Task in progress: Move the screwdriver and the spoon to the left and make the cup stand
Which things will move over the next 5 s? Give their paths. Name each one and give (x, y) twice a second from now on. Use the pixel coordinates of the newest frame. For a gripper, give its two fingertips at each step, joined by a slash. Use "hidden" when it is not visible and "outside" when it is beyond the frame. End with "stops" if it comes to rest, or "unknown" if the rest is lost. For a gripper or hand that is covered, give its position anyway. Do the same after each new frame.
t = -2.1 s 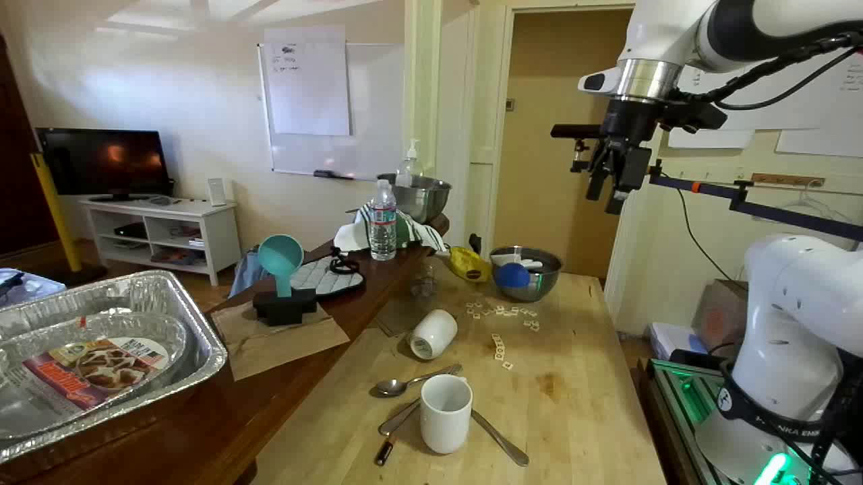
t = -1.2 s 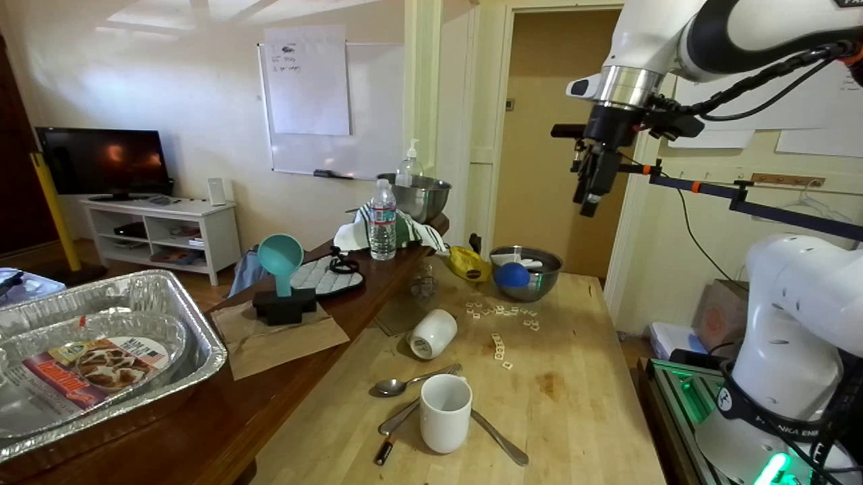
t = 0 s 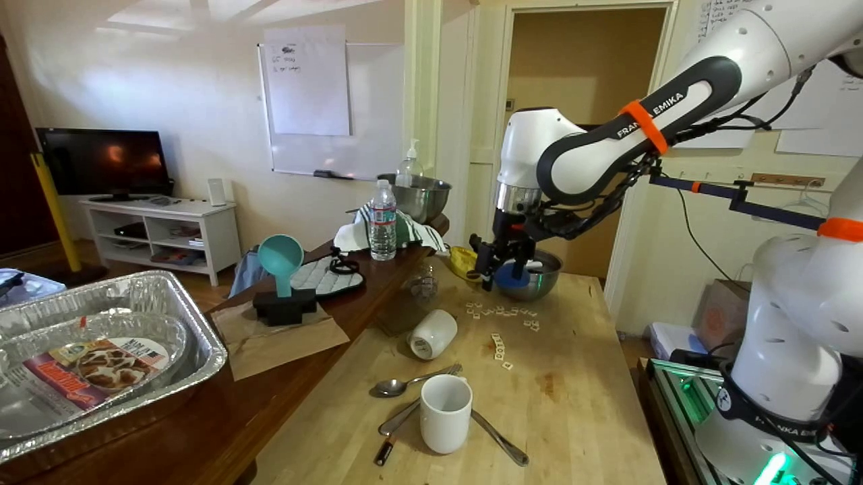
gripper: (514, 278)/(487, 289) (516, 287)/(486, 295) (501, 299)/(468, 296) (498, 302)/(464, 298) (489, 313)/(454, 303) (473, 323)/(448, 314) (458, 326)/(444, 320) (451, 329)/(445, 327) (449, 331)/(442, 327) (450, 332)/(435, 326) (441, 327)/(439, 326)

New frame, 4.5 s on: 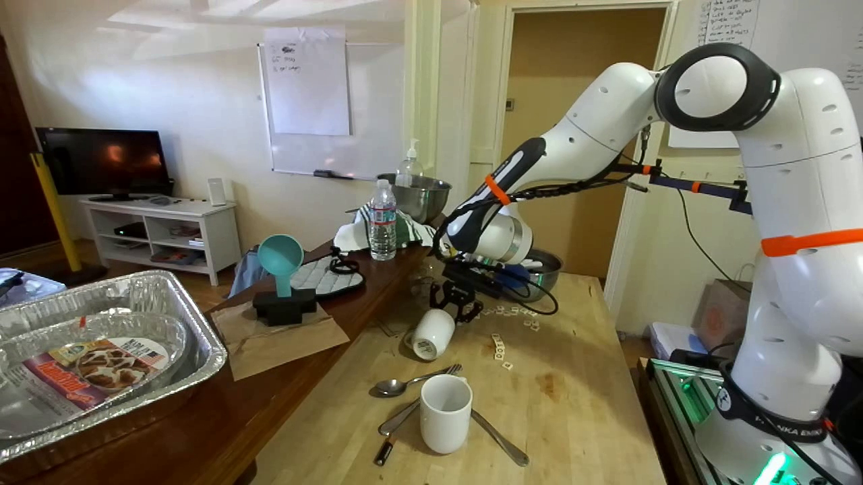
yellow and black screwdriver: hidden hidden hidden hidden (460, 321) (465, 319) (471, 327) (479, 340) (491, 360) (504, 374) (509, 379)
blue ladle with white handle: (514, 273) (516, 274) (518, 275) (524, 275) (530, 276) (535, 277) (537, 278) (538, 279) (538, 279) hidden hidden
gripper: (450, 332)/(434, 325) (441, 327)/(438, 326) (445, 326)/(443, 324) (454, 323)/(451, 322) (464, 321)/(461, 319) (474, 315)/(472, 314) (475, 312)/(472, 311) (479, 328)/(476, 327) (485, 344)/(482, 344) (497, 356)/(494, 355) (497, 359)/(493, 358)

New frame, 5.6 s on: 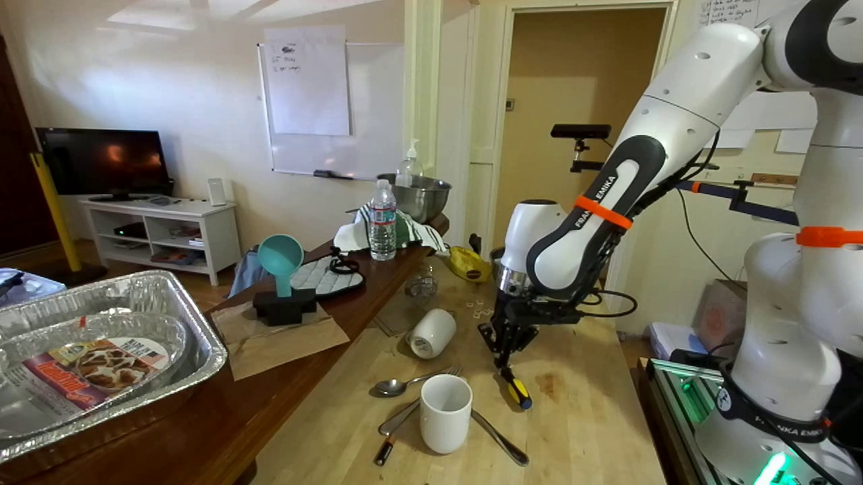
gripper: (501, 366)/(497, 366) (508, 360)/(485, 360) (494, 316)/(460, 303) (484, 312)/(457, 299) (465, 320)/(441, 309) (456, 325)/(437, 316) (453, 324)/(437, 317) (450, 322)/(440, 319) (449, 322)/(440, 319) (446, 310)/(437, 306) (451, 298)/(442, 294)

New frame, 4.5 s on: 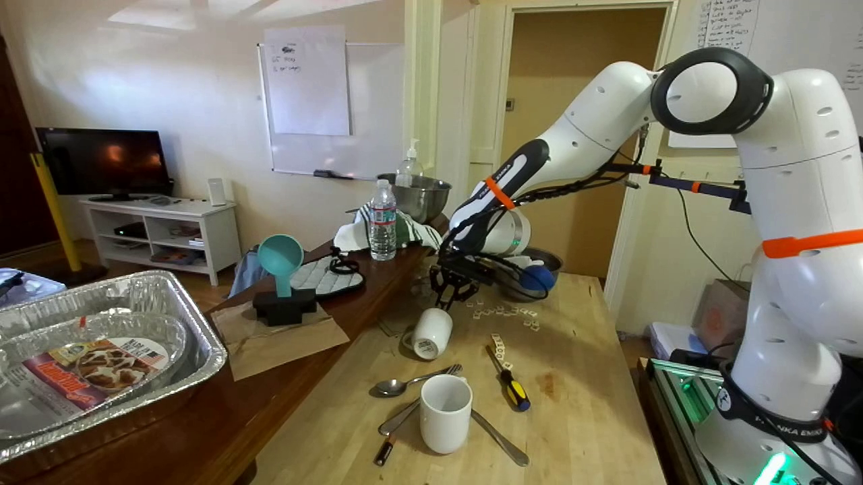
metal spoon: (444, 303) (449, 296) (457, 296) (465, 316) (475, 333) (485, 348) (489, 356) stops
gripper: (446, 309)/(437, 305) (451, 297)/(442, 293) (463, 292)/(454, 289) (470, 308)/(460, 305) (475, 329)/(465, 327) (490, 341)/(480, 340) (497, 336)/(473, 333) (503, 308)/(470, 302) (509, 290)/(484, 282) (505, 295)/(482, 287) (486, 297)/(470, 291)

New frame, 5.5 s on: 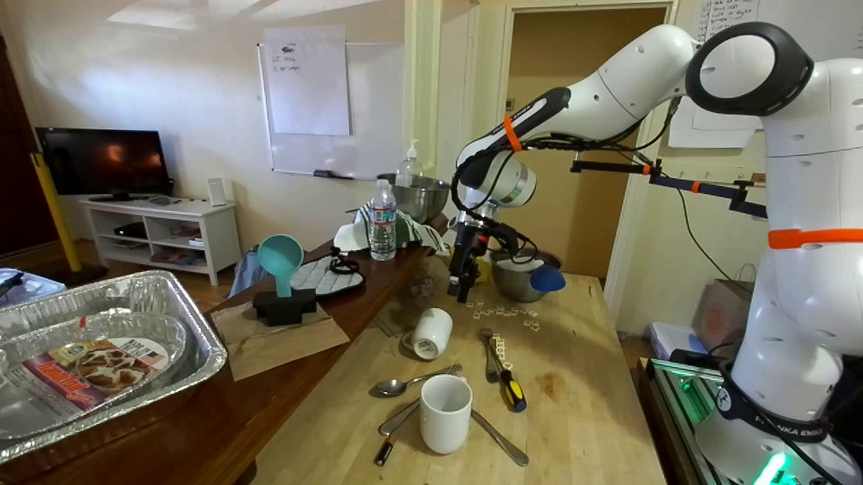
white mug: (430, 334) (430, 334) (430, 334) (430, 334) (430, 334) (430, 335) (429, 335) (429, 331) (437, 319) (453, 304) (463, 301)
gripper: (462, 303)/(454, 297) (452, 308)/(448, 300) (449, 307)/(447, 301) (441, 308)/(439, 302) (437, 316)/(436, 309) (436, 321)/(435, 314) (434, 320)/(434, 317) (433, 319)/(433, 318) (437, 305)/(437, 305) (452, 295)/(451, 295) (461, 294)/(460, 295)

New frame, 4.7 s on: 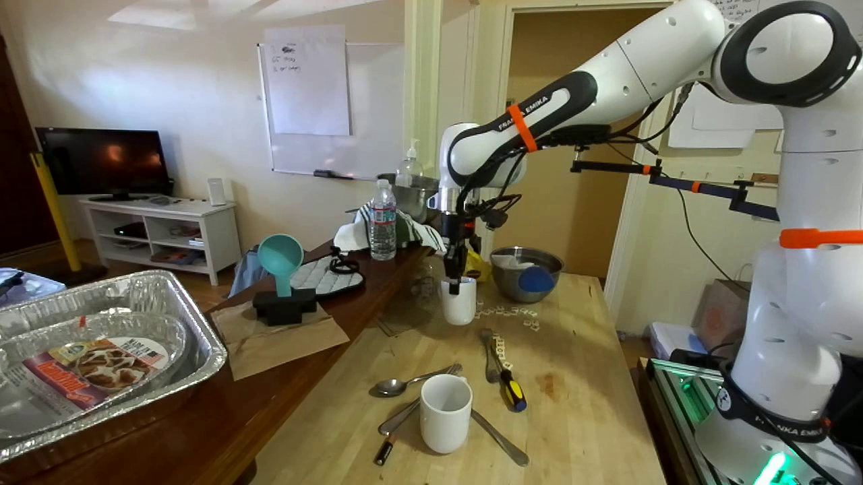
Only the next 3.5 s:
gripper: (456, 293)/(455, 294) (462, 296)/(461, 298) (453, 300)/(451, 302) (451, 305)/(449, 306) (453, 303)/(447, 308) (461, 295)/(444, 308) (484, 246)/(471, 261) (546, 211)/(545, 220)

